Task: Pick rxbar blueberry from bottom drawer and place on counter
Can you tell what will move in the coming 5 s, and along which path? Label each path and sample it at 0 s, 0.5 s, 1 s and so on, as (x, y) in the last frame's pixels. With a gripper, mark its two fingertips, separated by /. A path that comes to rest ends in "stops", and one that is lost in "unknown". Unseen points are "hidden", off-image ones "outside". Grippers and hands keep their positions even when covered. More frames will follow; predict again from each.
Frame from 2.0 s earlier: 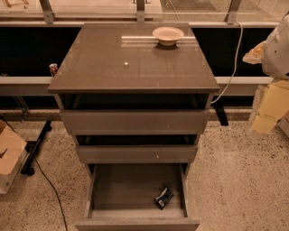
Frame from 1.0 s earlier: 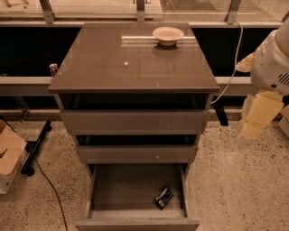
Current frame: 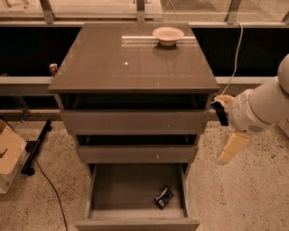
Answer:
robot gripper: (219, 163)/(214, 99) (214, 164)/(211, 101) (203, 167)/(200, 107) (189, 173)/(193, 119) (180, 182)/(191, 132) (174, 187)/(189, 142) (171, 189)/(187, 144) (165, 192)/(182, 151) (163, 193)/(179, 155) (162, 195)/(177, 159) (161, 197)/(176, 163)

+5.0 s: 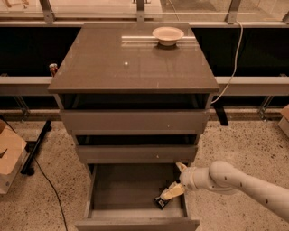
dark blue rxbar snack bar: (164, 198) (164, 198) (164, 198) (164, 198) (164, 198) (164, 199) (163, 201) (162, 202) (161, 205) (160, 199) (160, 197)
robot gripper: (161, 197)/(176, 163) (157, 202)/(173, 169) (154, 207)/(169, 176) (153, 209)/(168, 179) (152, 210)/(168, 183) (153, 207)/(169, 186) (156, 201)/(165, 191) (158, 199)/(163, 192) (161, 196)/(162, 193) (160, 191)/(161, 188) (160, 188)/(162, 185)

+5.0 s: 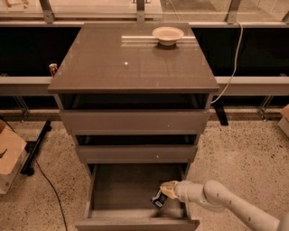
dark blue rxbar snack bar: (160, 197) (163, 191) (164, 180) (161, 162) (155, 144) (150, 126) (144, 109) (139, 105) (129, 98) (118, 90) (104, 81)
robot gripper: (160, 188)/(162, 185) (162, 182)/(163, 178) (163, 172)/(163, 168) (157, 152)/(158, 148) (150, 134)/(150, 130) (142, 117)/(142, 112) (135, 99)/(135, 94) (131, 96)/(130, 91) (121, 89)/(121, 84) (110, 81)/(110, 76) (95, 72)/(94, 68)

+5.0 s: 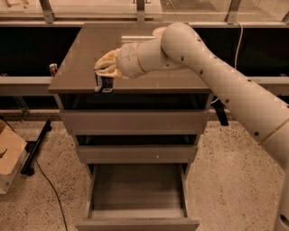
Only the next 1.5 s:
dark blue rxbar snack bar: (104, 81) (92, 75) (84, 70) (84, 70)
robot gripper: (95, 72)/(94, 68) (83, 63)/(82, 60) (74, 59)/(73, 55) (74, 60)/(72, 56)

